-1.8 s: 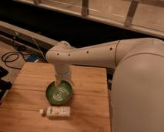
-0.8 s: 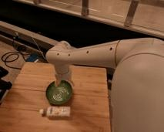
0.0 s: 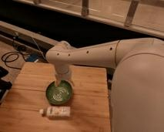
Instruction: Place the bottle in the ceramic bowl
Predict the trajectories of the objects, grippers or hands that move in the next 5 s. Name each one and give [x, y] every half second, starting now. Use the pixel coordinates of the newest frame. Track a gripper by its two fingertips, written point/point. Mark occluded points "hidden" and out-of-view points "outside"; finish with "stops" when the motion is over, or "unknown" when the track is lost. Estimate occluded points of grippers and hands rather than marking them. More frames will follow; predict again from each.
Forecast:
robot's right gripper: [58, 87]/[74, 85] [57, 87]/[73, 84] [49, 89]/[63, 80] [53, 97]/[63, 85] [54, 100]/[64, 87] [63, 108]/[73, 96] [66, 114]/[76, 102] [63, 114]/[72, 101] [57, 112]/[66, 99] [64, 116]/[73, 103] [64, 117]/[73, 105]

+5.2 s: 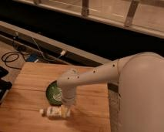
small plastic bottle with white label: [56, 112] [56, 112] [56, 112] [56, 112] [56, 111] [56, 111] [60, 110] [62, 105] [60, 97] [60, 93] [59, 91]
robot's right gripper: [64, 117]/[73, 105] [63, 117]/[72, 105] [63, 117]/[71, 105] [60, 117]/[68, 105] [60, 118]/[67, 107] [64, 113]/[65, 111] [66, 112]/[67, 111] [69, 107]/[70, 106] [69, 101]/[69, 100] [63, 92]/[64, 91] [62, 93]/[65, 89]

